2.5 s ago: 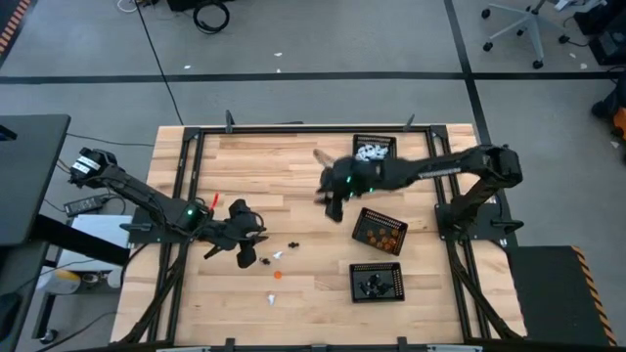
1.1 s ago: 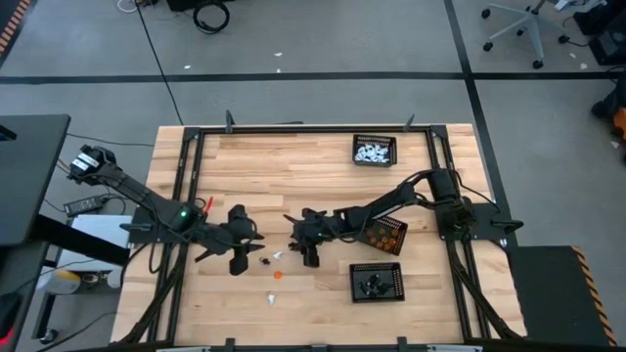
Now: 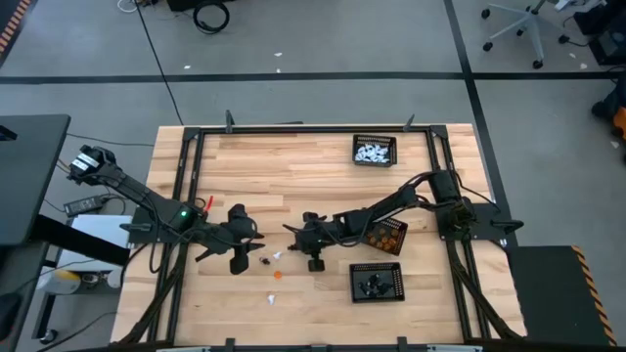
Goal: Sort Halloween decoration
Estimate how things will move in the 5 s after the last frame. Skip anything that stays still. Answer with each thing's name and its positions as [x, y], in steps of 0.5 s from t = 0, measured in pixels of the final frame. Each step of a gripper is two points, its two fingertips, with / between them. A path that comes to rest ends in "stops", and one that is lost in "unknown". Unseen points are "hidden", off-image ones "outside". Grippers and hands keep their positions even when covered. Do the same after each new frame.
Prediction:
black spider decoration: [292, 246] [313, 254] [326, 259] hidden hidden [373, 285] stops
robot's left gripper: [264, 238]/[264, 246] [261, 238]/[261, 246] [265, 232]/[266, 240] [269, 222]/[271, 229] [269, 219]/[271, 227] [261, 237]/[262, 246] [249, 247]/[249, 257] [244, 243]/[245, 253] [242, 243]/[243, 253] [238, 250]/[239, 259] [239, 249]/[240, 259]
robot's right gripper: [295, 247]/[295, 245] [296, 247]/[295, 245] [348, 269]/[347, 267] [375, 285]/[373, 281] [378, 288]/[374, 278] [344, 274]/[341, 260] [290, 266]/[289, 253] [276, 265]/[274, 250] [279, 265]/[277, 255] [276, 256]/[276, 254] [275, 254]/[275, 252]

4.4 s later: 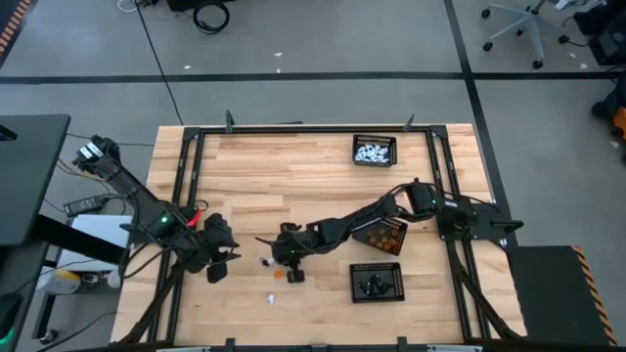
robot's right gripper: [277, 257]/[277, 255] [276, 255]/[276, 252] [277, 247]/[277, 247] [286, 239]/[286, 239] [289, 245]/[289, 235] [292, 248]/[293, 235] [292, 243]/[292, 238] [291, 241]/[291, 239] [288, 247]/[288, 243] [279, 245]/[279, 233] [275, 238]/[277, 227]

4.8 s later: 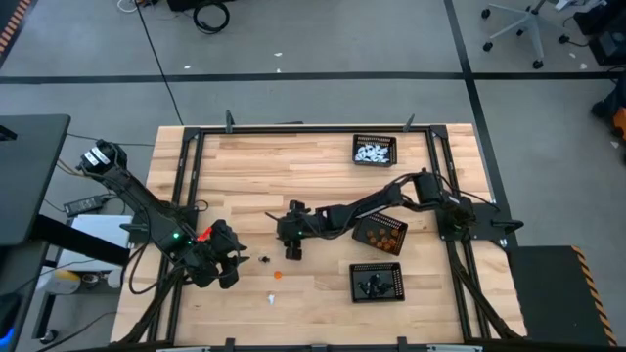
robot's left gripper: [247, 249]/[249, 258] [247, 249]/[249, 258] [244, 253]/[246, 262] [244, 253]/[246, 262] [244, 252]/[246, 261] [245, 251]/[247, 260] [247, 247]/[250, 256] [261, 228]/[265, 235] [262, 221]/[267, 228] [262, 234]/[265, 241] [258, 247]/[259, 256]
robot's right gripper: [277, 238]/[278, 226] [272, 235]/[274, 224] [275, 238]/[278, 229] [277, 238]/[278, 235] [280, 226]/[281, 223] [309, 203]/[310, 199] [348, 167]/[349, 164] [365, 147]/[366, 145] [369, 150]/[372, 147] [352, 141]/[356, 135] [320, 179]/[323, 171]

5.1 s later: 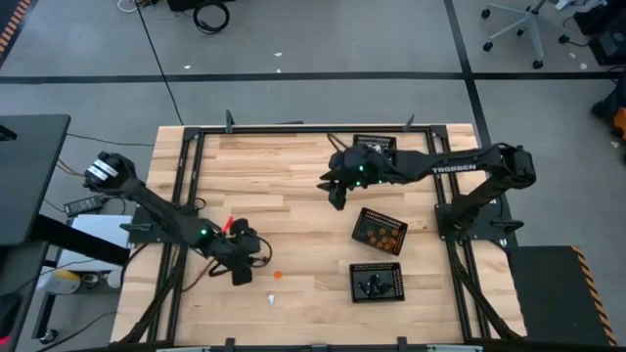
small black decoration: [264, 259] [264, 259] [264, 259] [292, 256] [326, 259] [362, 273] hidden [373, 286] stops
robot's left gripper: [258, 249]/[259, 259] [263, 256]/[264, 265] [265, 260]/[265, 261] [278, 258]/[278, 259] [321, 253]/[321, 253] [369, 279]/[369, 279] [368, 281]/[367, 284] [369, 272]/[366, 283] [340, 255]/[338, 266] [292, 248]/[291, 257] [266, 240]/[266, 250]
robot's right gripper: [317, 183]/[320, 176] [316, 197]/[319, 189] [315, 197]/[318, 189] [324, 178]/[327, 170] [352, 146]/[357, 139] [356, 142]/[361, 135] [355, 142]/[361, 135] [356, 142]/[361, 135] [362, 131]/[368, 124] [344, 155]/[348, 148] [299, 217]/[302, 209]

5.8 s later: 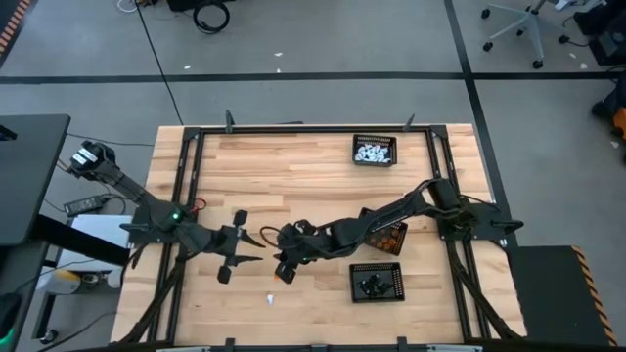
robot's left gripper: [266, 248]/[263, 259] [261, 251]/[258, 261] [261, 252]/[258, 262] [260, 254]/[257, 264] [252, 267]/[248, 276] [245, 265]/[243, 273] stops
robot's right gripper: [275, 254]/[279, 247] [279, 261]/[283, 254] [277, 264]/[282, 256] [278, 276]/[279, 267] [267, 276]/[267, 267] [268, 282]/[268, 271] [276, 286]/[275, 272] [277, 284]/[276, 273] [276, 281]/[276, 275] [272, 279]/[271, 272] [302, 255]/[303, 248]

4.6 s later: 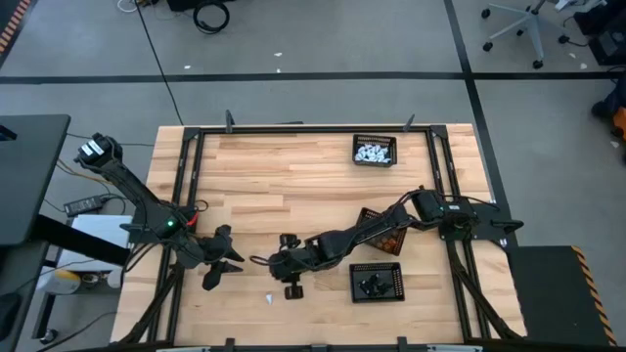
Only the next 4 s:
robot's left gripper: [244, 262]/[242, 271] [244, 259]/[243, 268] [252, 251]/[251, 259] [257, 257]/[256, 266] [267, 267]/[265, 277] [263, 260]/[261, 271] [269, 280]/[264, 295] [273, 288]/[268, 303] [274, 291]/[269, 305]
robot's right gripper: [274, 276]/[273, 269] [313, 252]/[313, 245] [368, 235]/[370, 229] [381, 239]/[385, 230] [379, 241]/[383, 232] [354, 227]/[359, 218] [337, 223]/[340, 212] stops

